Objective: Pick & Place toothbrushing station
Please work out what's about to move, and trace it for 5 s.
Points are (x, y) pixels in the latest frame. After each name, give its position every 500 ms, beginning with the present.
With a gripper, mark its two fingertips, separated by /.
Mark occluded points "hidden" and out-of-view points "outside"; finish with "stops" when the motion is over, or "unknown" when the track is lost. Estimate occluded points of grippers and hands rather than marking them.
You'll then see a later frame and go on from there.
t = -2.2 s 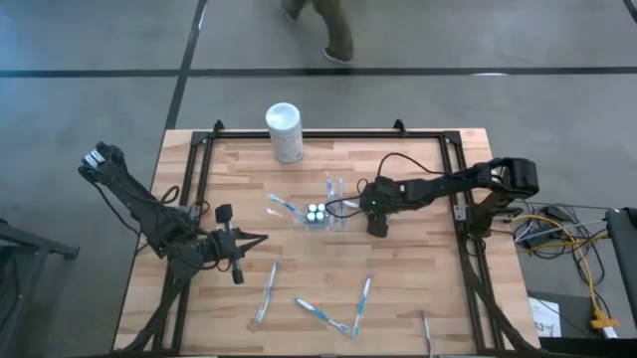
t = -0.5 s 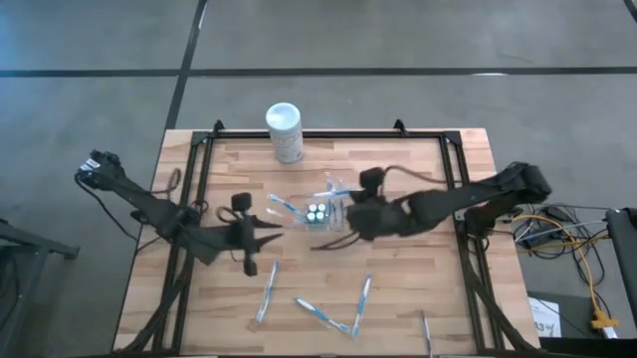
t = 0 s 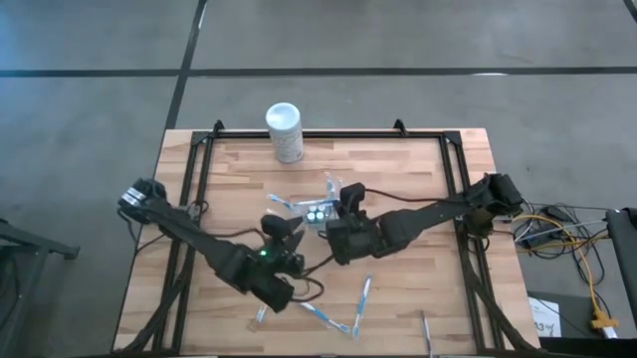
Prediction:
wrapped blue toothbrush: (317, 202) (322, 215) (327, 228) (326, 228) (326, 220) (321, 213) (317, 205) (307, 203) (296, 209) (310, 213) (314, 211)
robot's left gripper: (302, 216)/(303, 229) (288, 215)/(291, 233) (292, 213)/(294, 232) (306, 224)/(306, 241) (312, 228)/(312, 244) (313, 230)/(313, 233) (313, 219)/(313, 221) (291, 207)/(291, 209) (299, 209)/(299, 211) (314, 212)/(314, 214) (316, 211)/(316, 213)
robot's right gripper: (334, 202)/(334, 201) (341, 206)/(341, 206) (331, 225)/(331, 225) (328, 228)/(328, 228) (326, 224)/(326, 224) (326, 225)/(326, 225) (328, 223)/(328, 221) (344, 227)/(345, 214) (342, 213)/(339, 197) (318, 215)/(315, 196) (312, 213)/(309, 196)

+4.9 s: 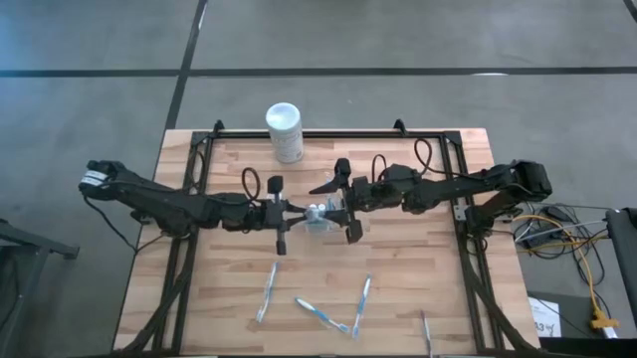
wrapped blue toothbrush: (314, 212) (316, 210) (316, 209) (317, 209) (311, 207) (305, 206) (300, 205) (296, 205) stops
robot's left gripper: (315, 212)/(315, 213) (317, 207)/(318, 209) (314, 208)/(314, 214) (286, 217)/(285, 224) (266, 245)/(265, 246) stops
robot's right gripper: (313, 212)/(310, 193) (313, 212)/(310, 202) (313, 210)/(313, 209) (313, 208)/(313, 208) (298, 204)/(298, 204) (288, 200)/(288, 200) (295, 199)/(295, 199) (294, 202)/(296, 194) (291, 198)/(294, 187) stops

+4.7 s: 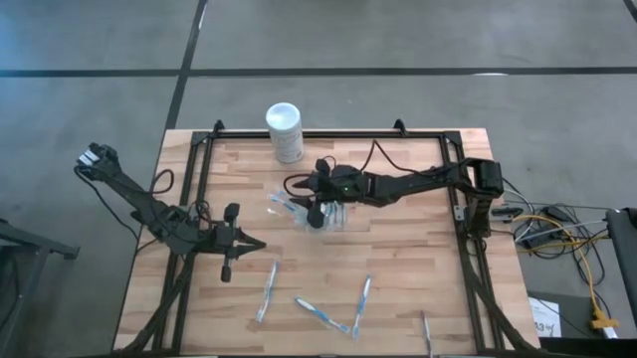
robot's left gripper: (266, 244)/(265, 246) (266, 244)/(265, 246) (266, 244)/(265, 246) (266, 245)/(266, 246) (266, 245)/(266, 246) (266, 245)/(266, 247) (266, 245)/(266, 246) (266, 245)/(266, 247) (265, 263)/(265, 263) (269, 269)/(269, 270) (264, 286)/(267, 293)
robot's right gripper: (290, 198)/(292, 186) (291, 203)/(294, 191) (282, 206)/(285, 194) (284, 200)/(287, 190) (286, 200)/(287, 199) (294, 202)/(295, 195) (313, 206)/(312, 195) (367, 202)/(367, 197) (376, 212)/(376, 211) (368, 219)/(368, 218) (370, 236)/(370, 236)

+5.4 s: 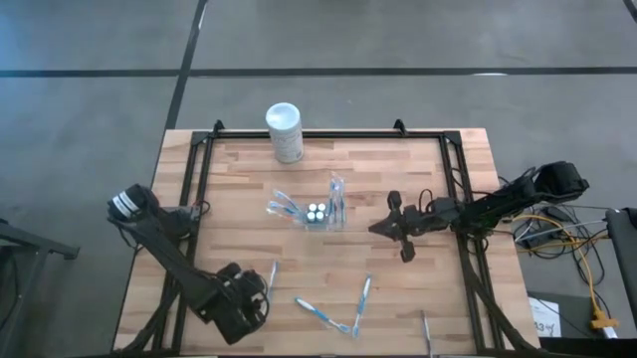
wrapped blue toothbrush: (267, 291) (267, 291) (267, 290) (266, 294) (266, 294) (266, 294) (265, 293) (260, 290) (257, 287) (254, 279) (255, 276)
robot's left gripper: (257, 291)/(262, 302) (263, 296)/(269, 307) (261, 294)/(267, 305) (260, 297)/(259, 309) (259, 298)/(264, 310) (255, 300)/(260, 311) (252, 301)/(256, 312) (254, 302)/(254, 304) (247, 295)/(248, 295) (240, 285)/(240, 285) (238, 279)/(238, 279)
robot's right gripper: (368, 230)/(368, 229) (368, 231)/(368, 230) (368, 230)/(368, 230) (367, 229)/(367, 228) (367, 229)/(367, 229) (367, 229)/(367, 228) (367, 229)/(367, 229) (368, 232)/(368, 231) (368, 233)/(368, 232) (370, 243)/(370, 243) (370, 243)/(370, 242)

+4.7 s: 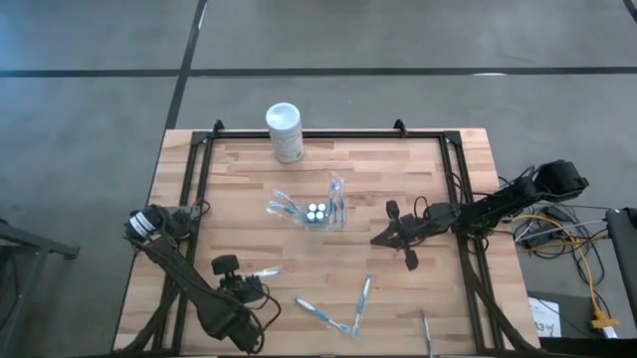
wrapped blue toothbrush: (253, 276) (259, 276) (268, 267) (280, 251) (290, 243) (299, 237) (302, 237) (304, 236) (306, 235) (320, 228) (341, 249)
robot's left gripper: (238, 281)/(238, 281) (242, 278)/(242, 278) (255, 267)/(255, 267) (265, 250)/(265, 250) (278, 240)/(278, 240) (285, 236)/(285, 236) (290, 238)/(290, 238) (291, 238)/(291, 238) (292, 238)/(292, 242) (281, 251)/(281, 263) (266, 266)/(266, 275)
robot's right gripper: (370, 243)/(370, 243) (370, 243)/(370, 242) (366, 245)/(364, 238) (357, 245)/(356, 231) (336, 254)/(335, 239) (316, 244)/(316, 231) (315, 235)/(316, 224) (315, 235)/(315, 234) (319, 232)/(319, 232) (334, 229)/(334, 229) (357, 248)/(357, 247)

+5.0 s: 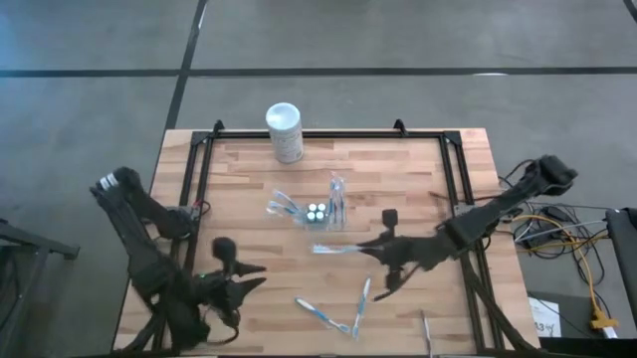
wrapped blue toothbrush: (341, 249) (384, 252) (407, 237) (421, 229) (421, 231) (415, 230) (409, 228) (373, 246) (349, 251) (336, 249) (336, 247)
robot's left gripper: (266, 266)/(266, 275) (281, 259)/(280, 259) (269, 247)/(269, 248) (267, 245)/(267, 245) (267, 242)/(267, 243) (275, 241)/(275, 241) (309, 234)/(309, 240) (333, 230)/(335, 247) (340, 241)/(339, 260) stops
robot's right gripper: (357, 248)/(357, 247) (388, 254)/(388, 253) (411, 241)/(410, 239) (421, 232)/(421, 231) (423, 236)/(422, 235) (419, 230)/(418, 228) (410, 233)/(409, 231) (377, 246)/(377, 244) (358, 250)/(357, 248) (345, 248)/(345, 246) (344, 246)/(344, 244)

